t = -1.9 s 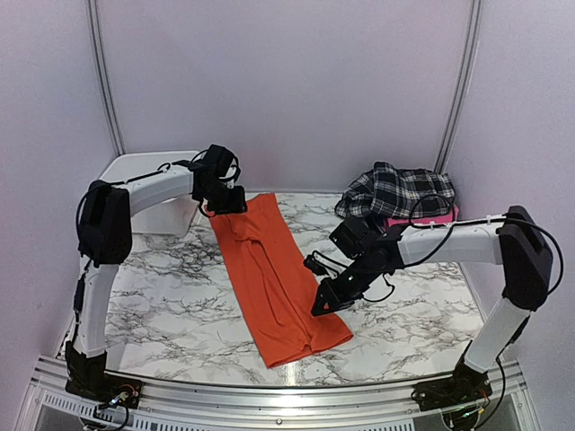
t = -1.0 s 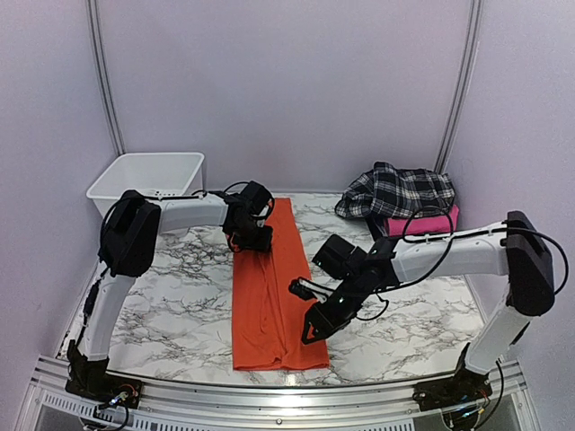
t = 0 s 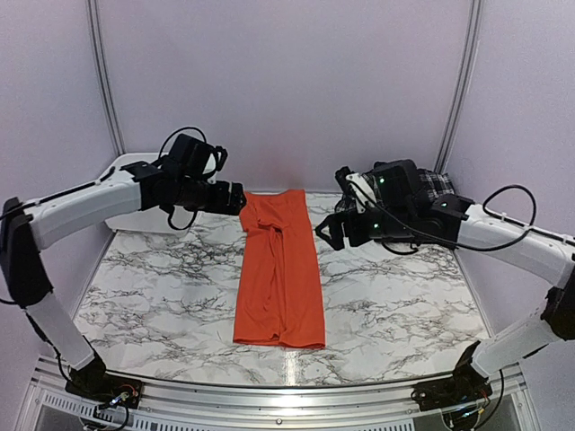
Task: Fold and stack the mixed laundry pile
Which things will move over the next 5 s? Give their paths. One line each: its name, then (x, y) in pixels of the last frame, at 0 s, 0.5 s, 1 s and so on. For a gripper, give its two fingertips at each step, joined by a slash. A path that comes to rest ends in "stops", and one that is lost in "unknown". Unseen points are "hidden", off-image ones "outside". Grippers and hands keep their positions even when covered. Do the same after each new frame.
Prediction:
orange t-shirt: (279, 272) (279, 272) (279, 272) (278, 280) (277, 289) (276, 279) (275, 264) (274, 254) stops
robot's left gripper: (212, 200)/(245, 203) (203, 315)/(228, 312) (225, 339)/(241, 335) (235, 341)/(240, 340) (240, 367)/(240, 367) (243, 339)/(243, 339) (242, 277)/(242, 277) (244, 250)/(244, 250) (243, 247)/(243, 247) (237, 245)/(241, 242) (243, 240)/(253, 237)
robot's right gripper: (317, 232)/(347, 221) (331, 314)/(350, 310) (322, 340)/(335, 339) (317, 345)/(320, 345) (324, 359)/(324, 359) (316, 334)/(316, 334) (306, 266)/(306, 266) (305, 241)/(305, 241) (304, 242)/(304, 242) (302, 236)/(310, 239) (308, 228)/(317, 232)

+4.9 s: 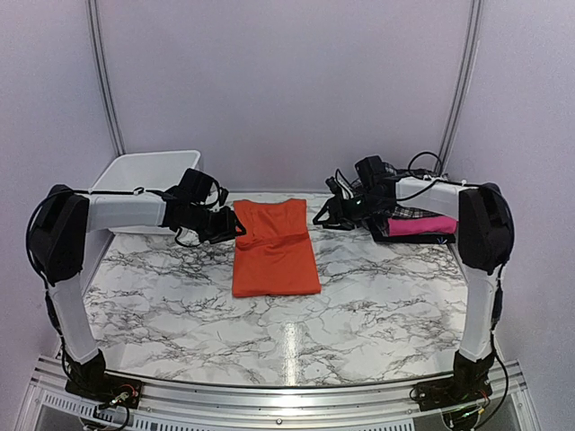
orange t-shirt: (274, 250) (274, 250) (274, 250) (274, 250) (274, 250) (273, 259) (273, 283) (270, 279) (272, 293) (274, 299) (272, 291)
robot's left gripper: (236, 237)/(246, 233) (249, 247)/(257, 244) (228, 242)/(240, 239) (226, 295)/(238, 291) (237, 295)/(244, 292) (241, 308)/(241, 308) (231, 309)/(231, 309) (234, 270)/(234, 270) (234, 304)/(234, 304) (229, 284)/(229, 284) (228, 264)/(228, 264)
robot's right gripper: (313, 223)/(322, 227) (295, 274)/(302, 277) (304, 260)/(311, 263) (324, 288)/(333, 291) (316, 290)/(321, 291) (322, 296)/(322, 296) (327, 298)/(327, 298) (310, 261)/(310, 261) (311, 299)/(311, 299) (321, 278)/(321, 278) (316, 257)/(316, 257)

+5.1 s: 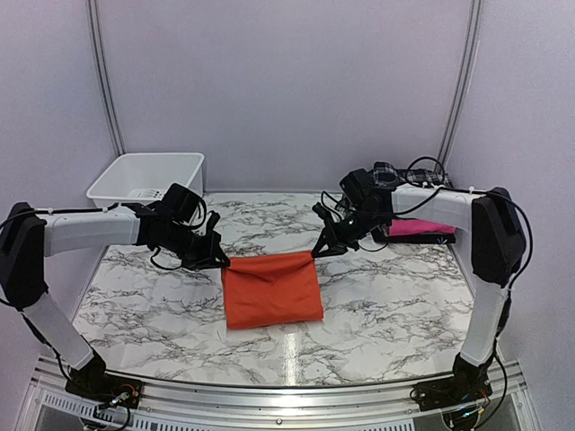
orange t-shirt: (271, 290) (270, 283) (270, 285) (268, 282) (267, 278) stops
robot's left gripper: (228, 264)/(228, 264) (228, 257)/(228, 257) (209, 248)/(221, 244) (235, 269)/(242, 267) (234, 256)/(244, 251) (223, 242)/(241, 237) (227, 244)/(245, 240) (226, 248)/(241, 243) (228, 247)/(235, 245) (232, 243)/(232, 243) (226, 243)/(237, 240)
robot's right gripper: (314, 255)/(314, 255) (308, 244)/(308, 244) (313, 229)/(322, 233) (287, 249)/(293, 252) (295, 259)/(302, 261) (299, 232)/(310, 236) (298, 246)/(310, 248) (301, 247)/(302, 248) (302, 250)/(302, 250) (307, 246)/(307, 246) (306, 247)/(314, 249)

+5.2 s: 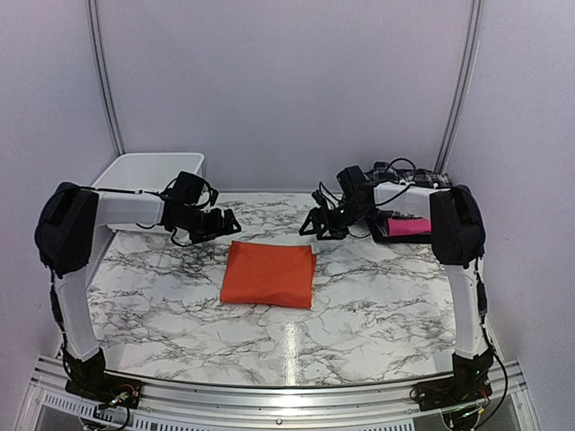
orange t-shirt: (269, 274) (269, 274) (274, 273) (278, 271) (279, 272) (280, 274) (285, 280) (289, 285) (293, 291) (338, 274) (380, 268)
robot's left gripper: (215, 236)/(240, 229) (243, 263)/(264, 252) (240, 290)/(258, 275) (257, 252)/(283, 261) (313, 279)/(324, 295) (322, 297)/(323, 298) (325, 299)/(325, 299) (327, 298)/(327, 298) (322, 302)/(326, 311) (277, 253)/(301, 272) (250, 250)/(280, 264)
robot's right gripper: (301, 233)/(318, 237) (265, 258)/(278, 271) (289, 283)/(298, 299) (316, 246)/(328, 260) (351, 252)/(364, 268) (351, 271)/(365, 288) (327, 272)/(340, 295) (316, 272)/(323, 290) (315, 280)/(316, 282) (339, 256)/(339, 256) (420, 219)/(420, 219)

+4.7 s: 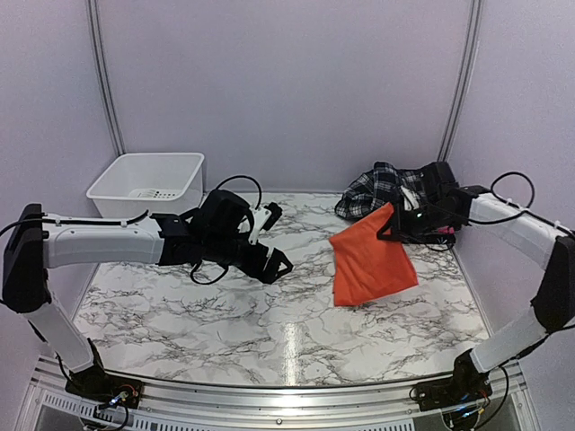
orange t-shirt: (371, 260) (388, 276) (354, 288) (324, 294) (307, 289) (279, 280) (271, 278) (270, 277) (268, 277) (270, 278) (278, 281)
robot's left gripper: (265, 253)/(292, 268) (236, 249)/(267, 261) (212, 259)/(245, 264) (261, 279)/(290, 285) (268, 284)/(286, 284) (236, 256)/(257, 255) (238, 282)/(258, 282) (229, 262)/(250, 269) (296, 285)/(305, 307) (308, 307)/(309, 314) (327, 298)/(327, 298)
robot's right gripper: (378, 235)/(378, 235) (402, 250)/(402, 250) (274, 284)/(291, 282) (334, 254)/(347, 257) (336, 312)/(347, 315) (316, 271)/(324, 276) (300, 298)/(308, 304) (327, 283)/(335, 289) (342, 273)/(351, 283) (344, 278)/(353, 291) (333, 273)/(347, 297)

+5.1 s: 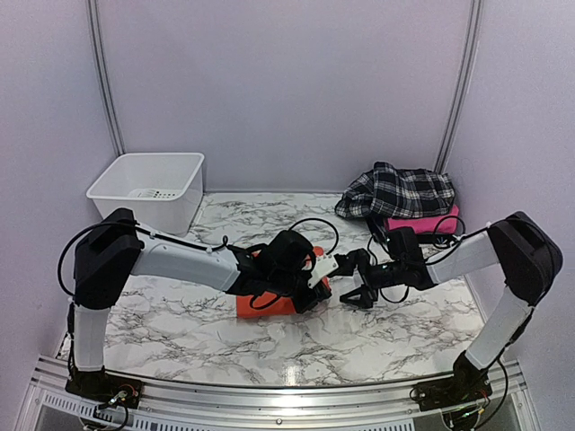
orange t-shirt: (281, 282) (287, 287) (290, 287) (302, 251) (331, 216) (358, 183) (386, 177) (409, 182) (415, 188) stops
robot's left gripper: (329, 297)/(329, 297) (331, 297)/(331, 297) (322, 285)/(332, 308) (256, 231)/(284, 252) (245, 232)/(275, 247) (248, 240)/(276, 257) (251, 242)/(278, 259) (249, 242)/(277, 260) (247, 242)/(274, 260) (248, 238)/(275, 256) (248, 239)/(273, 256)
robot's right gripper: (326, 272)/(340, 298) (305, 272)/(312, 288) (308, 275)/(308, 275) (312, 228)/(312, 228) (334, 192)/(334, 192) (364, 164)/(364, 164) (394, 145)/(394, 145) (425, 166)/(425, 166) (425, 182)/(439, 185) (439, 177)/(457, 188) (441, 171)/(460, 188)

